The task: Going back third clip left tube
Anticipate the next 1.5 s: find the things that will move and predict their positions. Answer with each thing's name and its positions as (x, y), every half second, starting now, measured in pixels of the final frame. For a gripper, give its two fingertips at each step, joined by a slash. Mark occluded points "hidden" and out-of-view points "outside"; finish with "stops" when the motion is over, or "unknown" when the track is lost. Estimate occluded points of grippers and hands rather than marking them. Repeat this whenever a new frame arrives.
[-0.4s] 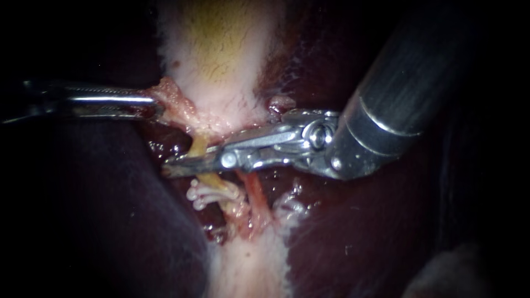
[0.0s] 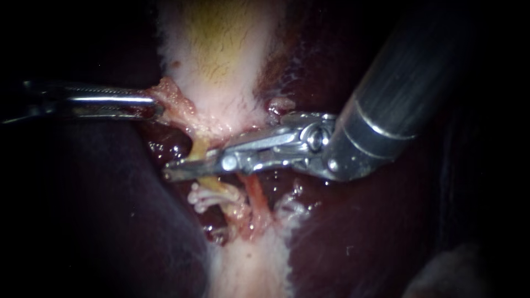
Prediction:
white surgical clip: (193, 167) (204, 164) (206, 160) (209, 156)
right gripper (clip applier): (166, 169)/(165, 177) (177, 169)/(169, 190) (226, 160)/(222, 192) (274, 152)/(275, 194)

